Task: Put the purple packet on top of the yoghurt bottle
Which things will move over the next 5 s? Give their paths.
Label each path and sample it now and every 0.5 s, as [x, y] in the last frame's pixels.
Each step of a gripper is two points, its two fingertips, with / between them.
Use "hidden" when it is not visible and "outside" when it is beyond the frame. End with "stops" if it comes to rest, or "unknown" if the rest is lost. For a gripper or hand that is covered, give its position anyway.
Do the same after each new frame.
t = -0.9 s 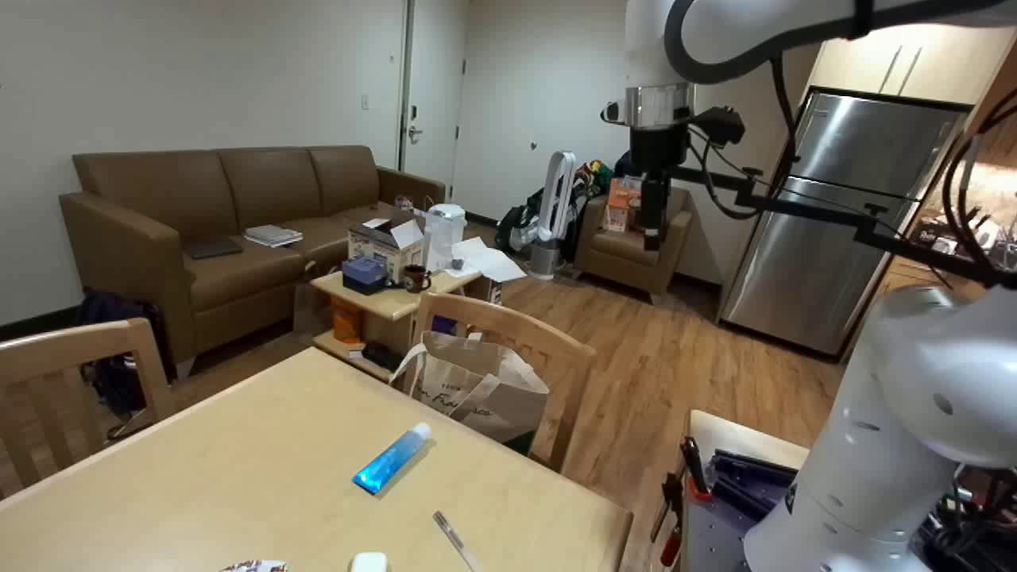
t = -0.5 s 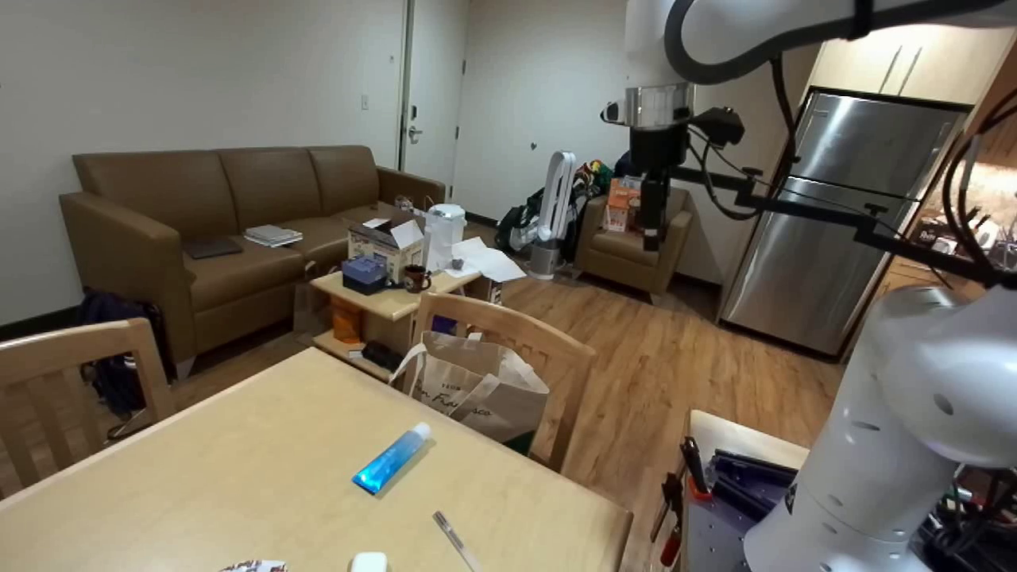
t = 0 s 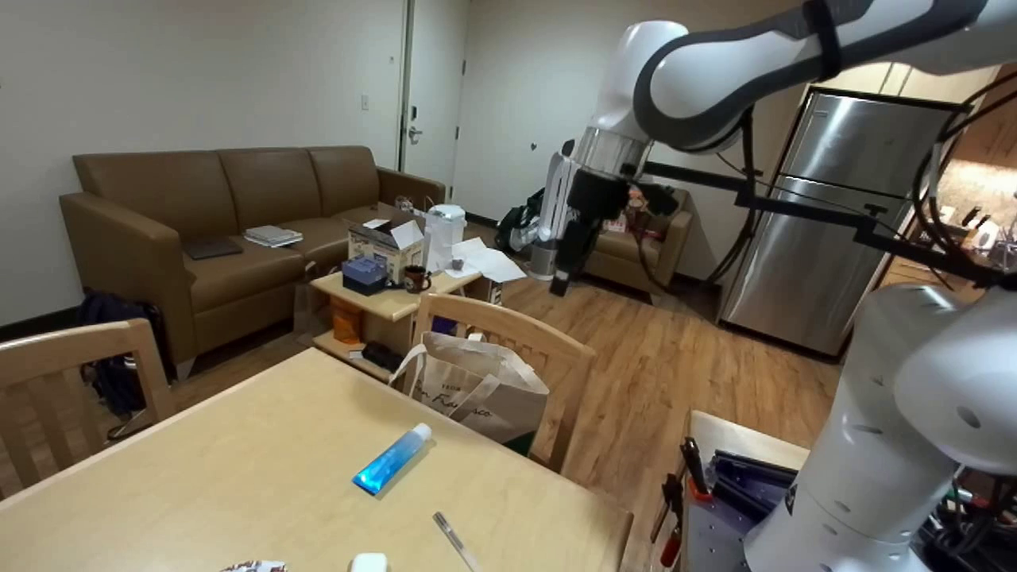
gripper: [572, 280]/[558, 293] [528, 316]/[514, 332] [481, 350]/[485, 374] [467, 368]/[483, 392] [445, 399]/[478, 423] [437, 430]/[485, 451] [409, 519]/[467, 533] [398, 499]/[464, 511] [358, 504]/[429, 520] [385, 551]/[459, 568] outside

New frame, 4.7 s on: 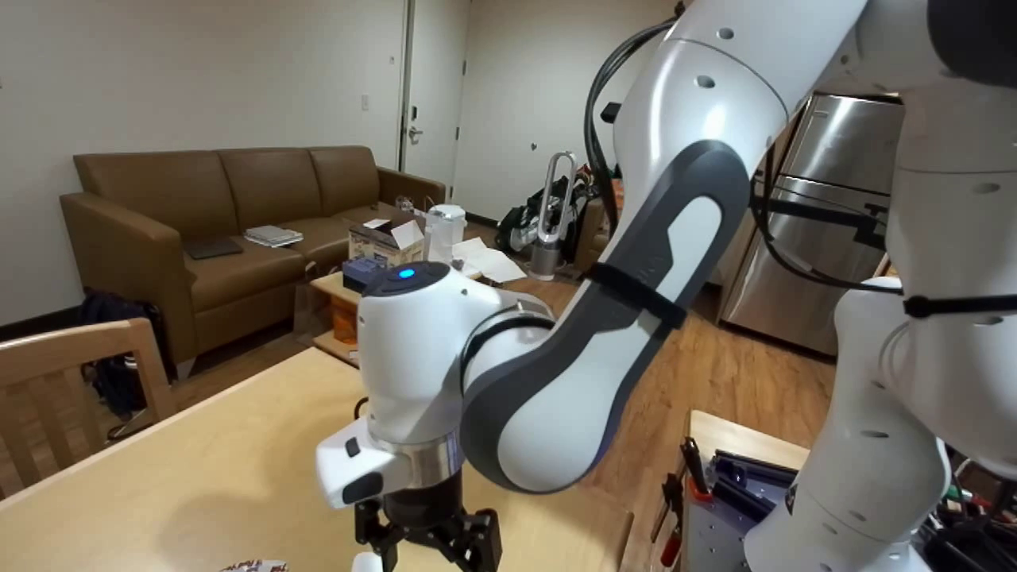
purple packet: hidden hidden hidden hidden hidden hidden [334, 534] [292, 550] [256, 564] hidden [273, 561]
gripper: [394, 568]/outside outside outside outside outside outside [354, 541]/[362, 545] [320, 519]/[329, 523] outside outside [247, 537]/[322, 555]

